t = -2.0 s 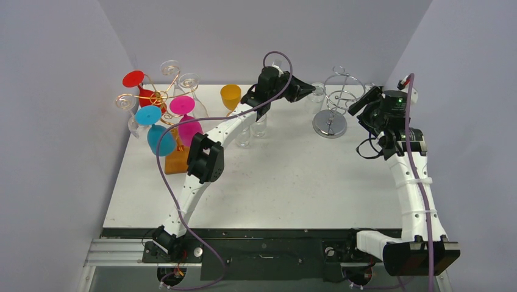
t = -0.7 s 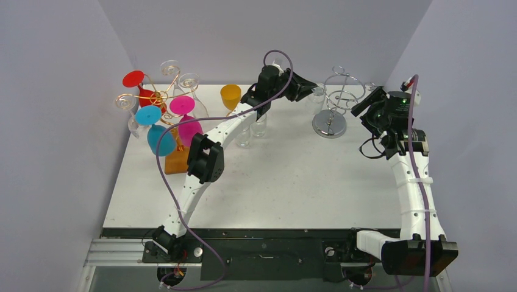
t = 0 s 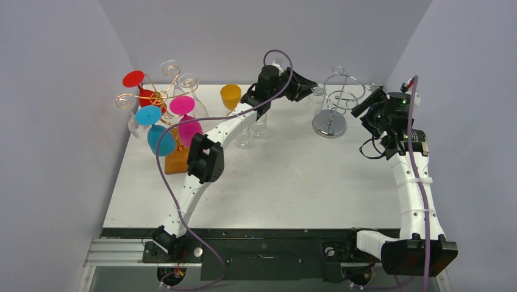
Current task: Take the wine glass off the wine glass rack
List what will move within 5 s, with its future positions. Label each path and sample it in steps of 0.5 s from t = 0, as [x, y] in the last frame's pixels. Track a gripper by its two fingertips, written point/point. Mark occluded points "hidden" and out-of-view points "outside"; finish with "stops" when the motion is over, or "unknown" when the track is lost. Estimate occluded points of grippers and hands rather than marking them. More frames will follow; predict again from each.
clear wine glass: [317, 98] [317, 98] [317, 98] [317, 98] [317, 98] [317, 98] [316, 98] [315, 98] [313, 100] [311, 103] [307, 104]
robot's left gripper: [314, 90]/[316, 85] [314, 91]/[317, 86] [315, 96]/[317, 91] [315, 94]/[317, 91] [315, 93]/[316, 90] [314, 91]/[315, 89] [314, 91]/[315, 89] [314, 91]/[314, 89] [312, 91]/[312, 90] [309, 94]/[309, 93] [306, 97]/[306, 95]

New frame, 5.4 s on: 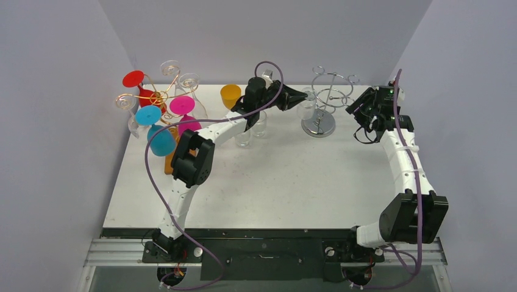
clear wine glass: [306, 104] [306, 104] [305, 104] [305, 104] [305, 104] [305, 104] [305, 105] [304, 104] [300, 103] [295, 105] [297, 109]
robot's left gripper: [306, 97]/[306, 95] [305, 97]/[306, 95] [305, 96]/[305, 95] [305, 97]/[305, 95] [304, 97]/[305, 94] [303, 98]/[303, 97] [303, 98]/[303, 97] [303, 95]/[303, 94] [299, 96]/[300, 95] [295, 101]/[295, 100] [292, 103]/[292, 103]
robot's right gripper: [348, 109]/[359, 120] [352, 103]/[363, 115] [350, 101]/[360, 112] [348, 103]/[358, 113] [349, 103]/[358, 113] [350, 103]/[359, 113] [350, 103]/[359, 113] [350, 104]/[359, 114] [350, 104]/[358, 114] [349, 102]/[360, 114] [355, 95]/[368, 109]

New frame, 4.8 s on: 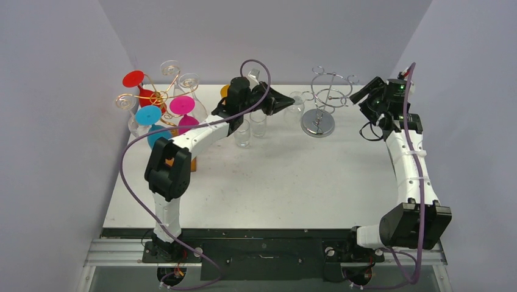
clear wine glass: [294, 107] [302, 112] [308, 115] [311, 112] [314, 109] [315, 111] [308, 117] [298, 122] [281, 121] [280, 124] [280, 127]
robot's left gripper: [293, 101]/[294, 100] [295, 109]/[295, 108] [298, 104]/[298, 103] [301, 104]/[301, 103] [301, 101]/[301, 100] [295, 107]/[293, 102] [259, 137]/[272, 127] [204, 123]/[227, 119] [181, 106]/[209, 102] [180, 102]/[208, 98] [178, 102]/[206, 98]
robot's right gripper: [352, 97]/[365, 111] [334, 108]/[348, 121] [319, 117]/[328, 127] [319, 118]/[321, 124] [319, 114]/[314, 115] [321, 117]/[320, 116] [321, 109]/[323, 110] [287, 117]/[290, 118] [270, 122]/[272, 122] [275, 121]/[278, 122] [274, 123]/[278, 124]

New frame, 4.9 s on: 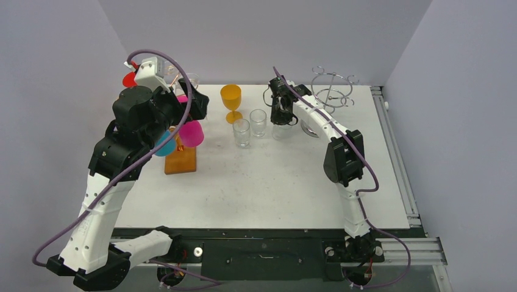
robot's left gripper: [178, 102]/[207, 97] [177, 104]/[206, 100] [176, 106]/[204, 100] [165, 112]/[192, 103] [160, 105]/[180, 97] [155, 109]/[174, 101] [153, 110]/[172, 103] stops
robot's right gripper: [275, 124]/[278, 124] [273, 123]/[279, 124] [270, 117]/[280, 118] [272, 103]/[285, 106] [238, 90]/[248, 95] [198, 101]/[204, 106] [190, 103]/[194, 106] [188, 106]/[191, 109] [187, 102]/[188, 103] [188, 106]/[189, 107] [190, 106]/[191, 107]

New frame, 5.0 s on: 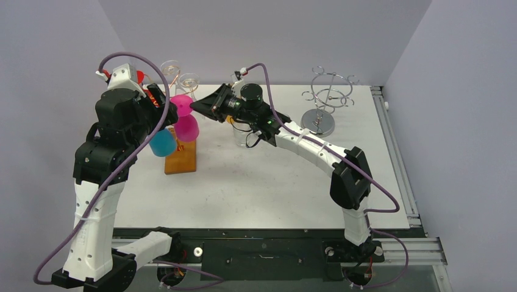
pink wine glass: [184, 119] [185, 121] [184, 124] [183, 123] [180, 118] [179, 116] [180, 117] [184, 113] [189, 113] [194, 115] [200, 115]
robot's left gripper: [155, 113]/[174, 106] [155, 113]/[175, 106] [157, 114]/[176, 107] [158, 114]/[176, 107] [158, 114]/[176, 107] [158, 114]/[176, 107] [158, 113]/[177, 107] [159, 113]/[177, 107] [160, 113]/[178, 107] [165, 113]/[183, 107] [172, 111]/[188, 105]
robot's right gripper: [190, 106]/[191, 107] [190, 107]/[191, 109] [188, 112]/[189, 113] [186, 109]/[187, 110] [183, 106]/[184, 107] [181, 104]/[182, 105] [183, 103]/[184, 105] [187, 97]/[188, 98] [192, 100]/[193, 101] [198, 101]/[199, 102] [208, 102]/[209, 103]

